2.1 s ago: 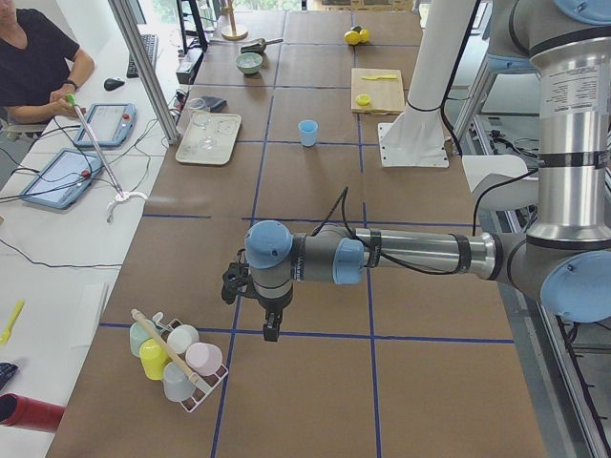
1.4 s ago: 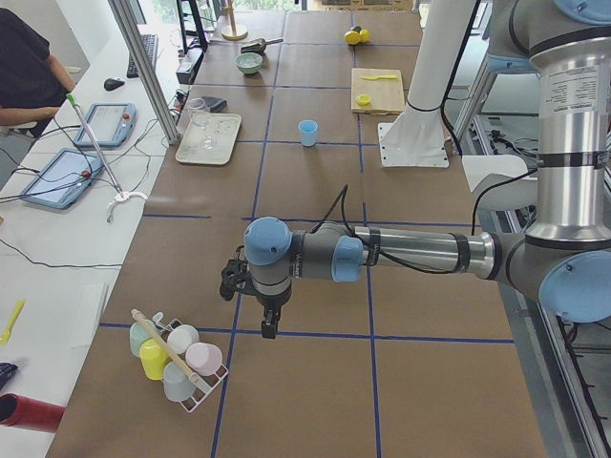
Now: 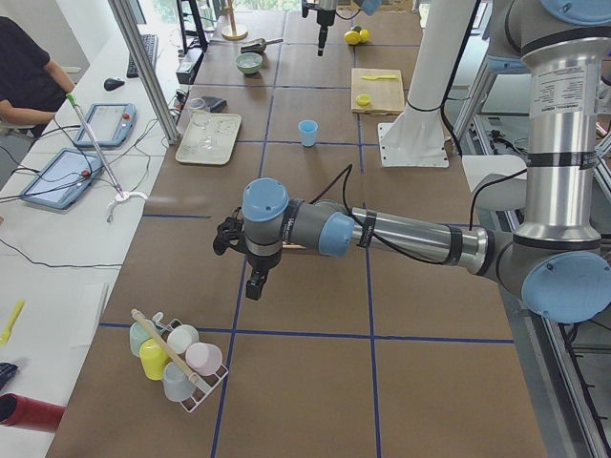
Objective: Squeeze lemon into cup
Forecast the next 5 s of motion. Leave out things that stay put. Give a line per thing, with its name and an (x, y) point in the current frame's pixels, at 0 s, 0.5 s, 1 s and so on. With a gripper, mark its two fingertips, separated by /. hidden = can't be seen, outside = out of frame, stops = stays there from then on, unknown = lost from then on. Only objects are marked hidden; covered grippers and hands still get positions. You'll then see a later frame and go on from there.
yellow lemon slice: (363, 98) (363, 98) (363, 98) (363, 98) (363, 98) (363, 98) (363, 98) (363, 98) (360, 92) (357, 87) (344, 95)
robot's right gripper: (321, 59)/(322, 51) (347, 84)/(347, 75) (359, 96)/(358, 86) (360, 104)/(359, 94) (361, 106)/(360, 96) (362, 107)/(361, 97) (361, 106)/(361, 99) (361, 105)/(361, 98) (362, 100)/(361, 95) (353, 95)/(353, 90) (344, 99)/(345, 94)

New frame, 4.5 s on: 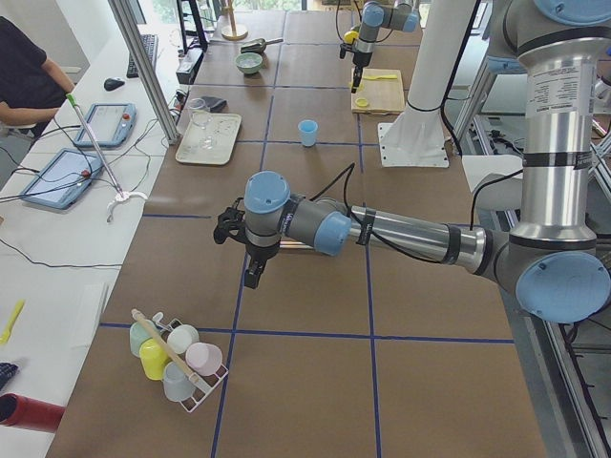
yellow lemon slice: (357, 87) (345, 94) (333, 102) (323, 109) (316, 117) hidden hidden hidden hidden hidden hidden
robot's left gripper: (254, 284)/(267, 255) (254, 285)/(267, 256) (254, 285)/(267, 256) (254, 286)/(267, 257) (254, 285)/(267, 256) (254, 286)/(267, 257) (253, 286)/(266, 257) (253, 283)/(265, 254) (260, 269)/(270, 243) (276, 260)/(283, 235) (288, 247)/(292, 225)
robot's right gripper: (354, 95)/(354, 90) (345, 99)/(346, 94) (331, 110)/(333, 105) (316, 122)/(318, 117) (309, 127)/(311, 121) (308, 127)/(310, 122) (308, 128)/(311, 119) (307, 125)/(311, 114) (303, 108)/(307, 96) (299, 85)/(300, 74) (287, 64)/(288, 54)

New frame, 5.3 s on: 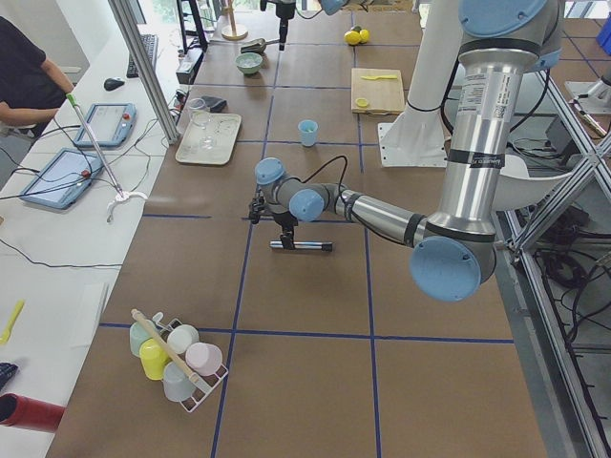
metal muddler with black tip: (302, 246) (302, 246) (301, 245) (298, 241) (294, 238) (287, 228) (264, 200) (241, 171) (233, 144) (242, 119) (252, 94)
robot's left gripper: (292, 248)/(295, 227) (290, 253)/(293, 232) (289, 257)/(292, 237) (290, 256)/(292, 242) (290, 250)/(291, 244) (275, 235)/(276, 228) (236, 216)/(239, 210) (214, 174)/(218, 169) (214, 131)/(219, 127) (223, 97)/(228, 92) (238, 84)/(243, 78)
robot's right gripper: (282, 54)/(283, 44) (280, 40)/(279, 31) (279, 37)/(279, 28) (279, 37)/(279, 28) (279, 36)/(279, 27) (278, 30)/(278, 22) (285, 20)/(285, 12) (297, 12)/(296, 4) (301, 3)/outside (300, 4)/outside (298, 9)/(298, 2)

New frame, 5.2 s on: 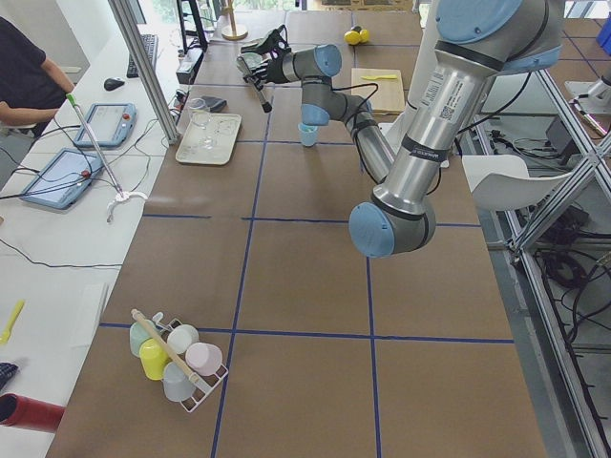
metal muddler with black tip: (256, 85) (276, 82) (288, 82) (294, 86) (299, 89) (301, 94) (303, 98) (306, 102) (308, 105) (308, 108) (308, 111)
robot's left gripper: (245, 80)/(249, 74) (267, 75)/(271, 70) (285, 79)/(288, 74) (289, 78)/(292, 73) (294, 85)/(297, 80) (296, 90)/(298, 86) (297, 92)/(299, 88) (300, 96)/(303, 92) (303, 100)/(305, 96) (303, 105)/(305, 101) (302, 108)/(305, 104)

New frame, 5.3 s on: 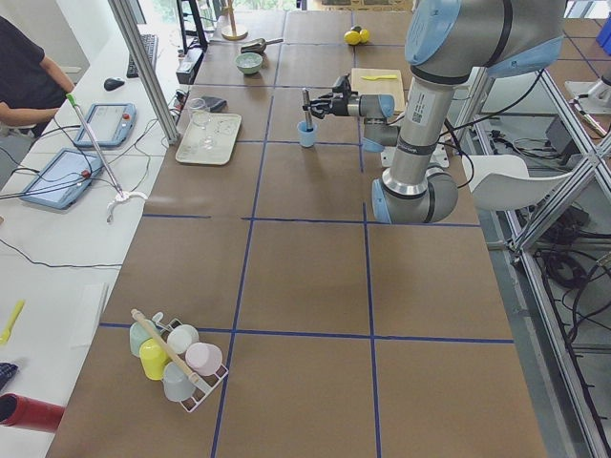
metal muddler with black tip: (308, 113) (309, 101) (309, 90) (304, 87) (298, 88) (291, 105) (283, 137) (287, 159) (294, 179) (298, 196) (298, 210)
robot's left gripper: (302, 108)/(305, 104) (303, 100)/(306, 96) (304, 86)/(307, 82) (301, 63)/(305, 59) (290, 71)/(295, 68) (287, 96)/(293, 94) (274, 129)/(281, 127) (274, 169)/(280, 165) (279, 184)/(285, 179) (286, 193)/(291, 187) (288, 213)/(291, 207)

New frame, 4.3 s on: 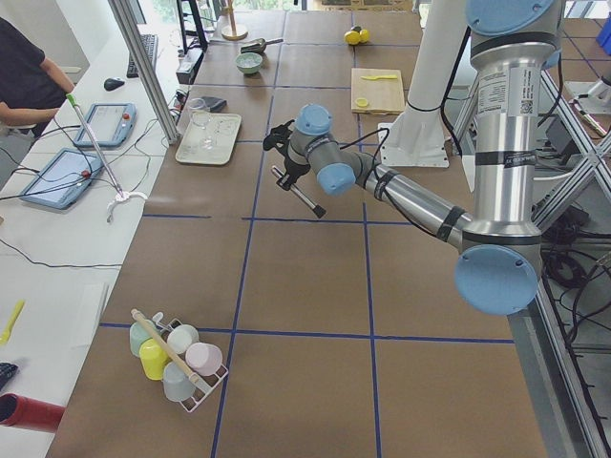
metal muddler with black tip: (298, 192) (298, 205) (298, 219) (298, 230) (300, 228) (301, 229) (301, 232) (301, 236) stops
robot's left gripper: (286, 189)/(291, 183) (287, 205)/(290, 198) (290, 229)/(292, 222) (286, 235)/(286, 229) (289, 231)/(290, 225) (290, 235)/(291, 229) (291, 240)/(292, 233) (289, 243)/(292, 224) (277, 229)/(281, 207) (247, 223)/(254, 200) (212, 287)/(226, 260)

